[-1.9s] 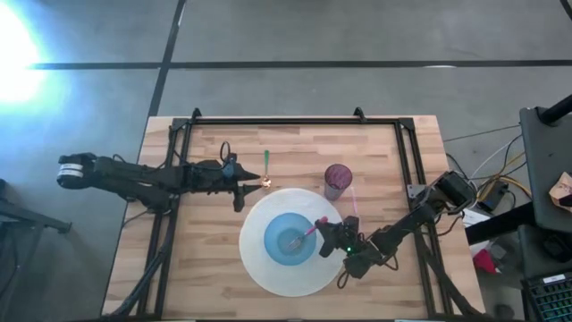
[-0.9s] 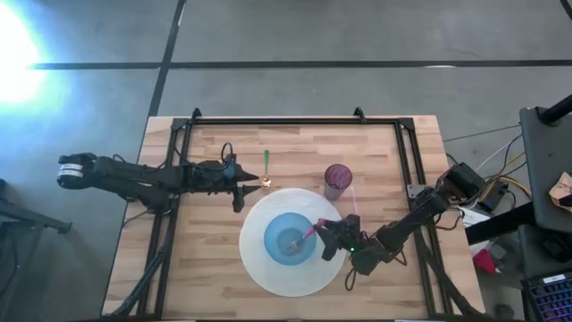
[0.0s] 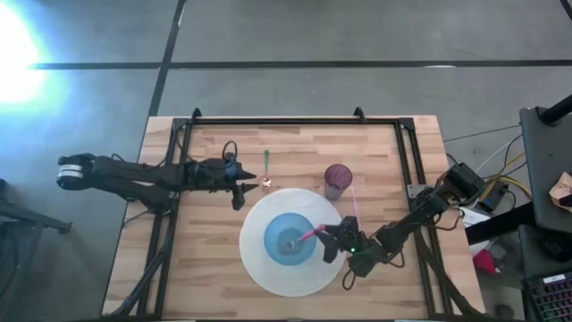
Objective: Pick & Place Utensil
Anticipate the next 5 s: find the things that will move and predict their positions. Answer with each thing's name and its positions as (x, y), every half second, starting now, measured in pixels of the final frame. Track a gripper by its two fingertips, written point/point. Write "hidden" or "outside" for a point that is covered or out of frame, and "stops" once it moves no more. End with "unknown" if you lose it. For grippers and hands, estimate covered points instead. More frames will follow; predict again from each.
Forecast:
robot's left gripper: (256, 177)/(258, 185) (255, 176)/(257, 184) (252, 175)/(255, 183) (250, 161)/(256, 168) (258, 144)/(266, 151) (255, 154)/(264, 159) (255, 167)/(264, 171) (260, 168)/(270, 171) (261, 165)/(271, 166) stops
robot's right gripper: (314, 231)/(319, 226) (316, 231)/(321, 226) (323, 232)/(328, 227) (335, 223)/(338, 215) (364, 193)/(365, 185) (371, 185)/(373, 177) (371, 190)/(371, 182) stops

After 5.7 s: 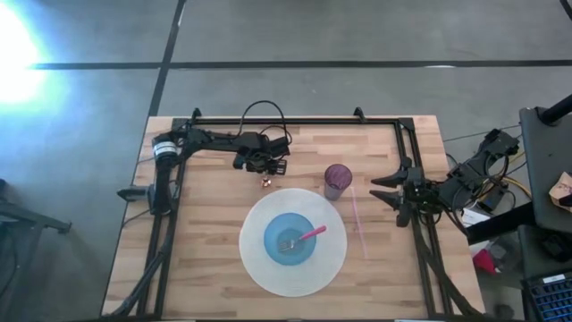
green-handled gold spoon: (266, 169) (264, 169) (262, 169) (260, 169) (258, 160) (257, 152) (262, 154) (270, 164) (278, 174) (284, 181) (286, 184)
robot's left gripper: (256, 169)/(266, 171) (258, 169)/(260, 170) (258, 170)/(258, 170) (257, 168)/(257, 168) (255, 160)/(255, 160) (255, 149)/(255, 149) (264, 154)/(264, 154) (273, 166)/(273, 166) (278, 177)/(278, 177) (285, 182)/(285, 182) (286, 183)/(286, 183)
robot's right gripper: (370, 191)/(371, 182) (370, 191)/(371, 182) (370, 191)/(371, 182) (370, 191)/(371, 182) (370, 191)/(371, 182) (370, 190)/(371, 182) (370, 190)/(371, 182) (362, 200)/(363, 192) (350, 211)/(351, 202) (337, 217)/(339, 207) (330, 202)/(335, 192)

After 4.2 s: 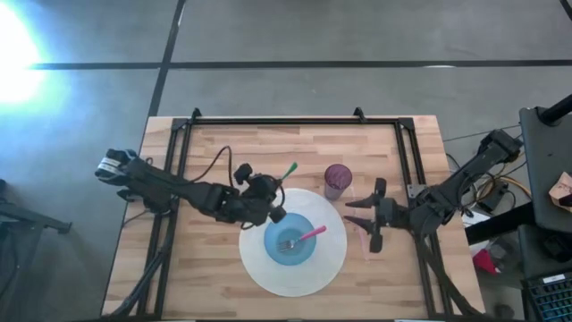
green-handled gold spoon: (282, 178) (285, 182) (286, 185) (286, 193) (284, 198) (282, 199) (281, 203) (281, 205) (281, 205) (282, 207) (288, 211)
robot's left gripper: (281, 180)/(281, 180) (286, 183)/(286, 183) (286, 185)/(286, 185) (287, 192)/(287, 192) (286, 197)/(286, 197) (286, 197)/(286, 197) (286, 198)/(286, 198) (287, 202)/(287, 202) (287, 202)/(287, 202) (287, 204)/(287, 204) (288, 203)/(290, 210)
robot's right gripper: (344, 216)/(345, 205) (334, 211)/(337, 201) (326, 200)/(332, 189) (316, 202)/(323, 192) (299, 209)/(306, 198) (290, 204)/(298, 194) (291, 201)/(300, 192) (286, 207)/(293, 197) (289, 206)/(291, 203) (290, 206)/(290, 205) (292, 211)/(292, 211)

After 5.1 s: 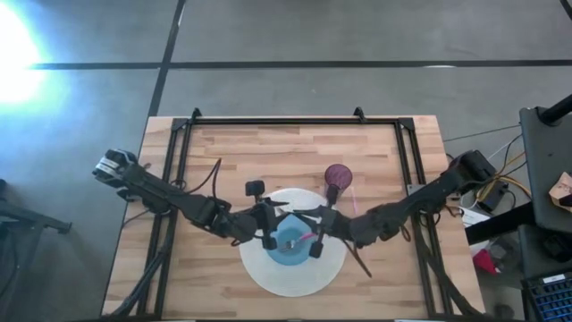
green-handled gold spoon: (289, 212) (310, 220) (316, 232) (321, 244) (326, 255) (325, 259) (317, 258) (311, 256) (308, 255) stops
robot's right gripper: (293, 213)/(293, 213) (308, 218)/(308, 218) (325, 234)/(325, 234) (335, 253)/(335, 253) (337, 258)/(337, 258) (340, 262)/(340, 262) (328, 262)/(328, 262) (315, 264)/(315, 264) (313, 263)/(313, 263) stops

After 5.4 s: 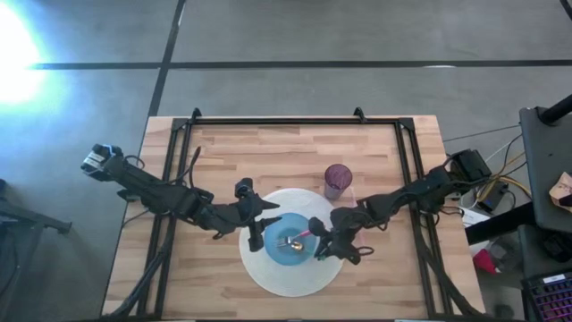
green-handled gold spoon: (307, 252) (307, 252) (303, 249) (299, 244) stops
robot's left gripper: (279, 206)/(281, 216) (279, 206)/(281, 217) (278, 206)/(281, 217) (278, 205)/(280, 216) (273, 197)/(275, 208) (272, 191)/(273, 201) (265, 189)/(264, 199) (258, 189)/(255, 200) (248, 191)/(246, 201) stops
robot's right gripper: (317, 260)/(314, 258) (318, 261)/(312, 256) (322, 262)/(313, 254) (335, 256)/(326, 247) (341, 230)/(336, 218) (353, 231)/(351, 222) (349, 249)/(348, 240) (353, 242)/(357, 233) (357, 238)/(364, 233) (361, 238)/(370, 235) (358, 241)/(365, 239)

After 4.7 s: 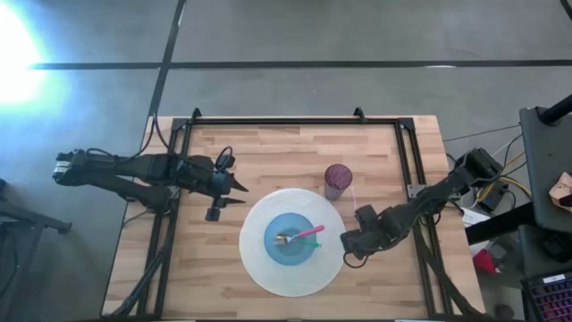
pink straw: (359, 224) (359, 224) (359, 224) (359, 224) (358, 225) (357, 227) (362, 227) (375, 221) (384, 209) (379, 185) (374, 160)
robot's left gripper: (246, 191)/(244, 201) (246, 191)/(244, 201) (246, 191)/(244, 201) (246, 191)/(244, 201) (246, 191)/(244, 201) (246, 191)/(244, 201) (246, 191)/(244, 201) (245, 191)/(243, 201) (245, 191)/(243, 201) (252, 187)/(250, 198) (260, 178)/(259, 189)
robot's right gripper: (358, 240)/(366, 238) (357, 243)/(364, 241) (360, 246)/(367, 244) (362, 248)/(367, 246) (364, 248)/(365, 248) (367, 250)/(367, 250) (371, 247)/(371, 247) (385, 241)/(385, 241) (395, 229)/(395, 229) (386, 209)/(386, 209) (379, 187)/(379, 187)

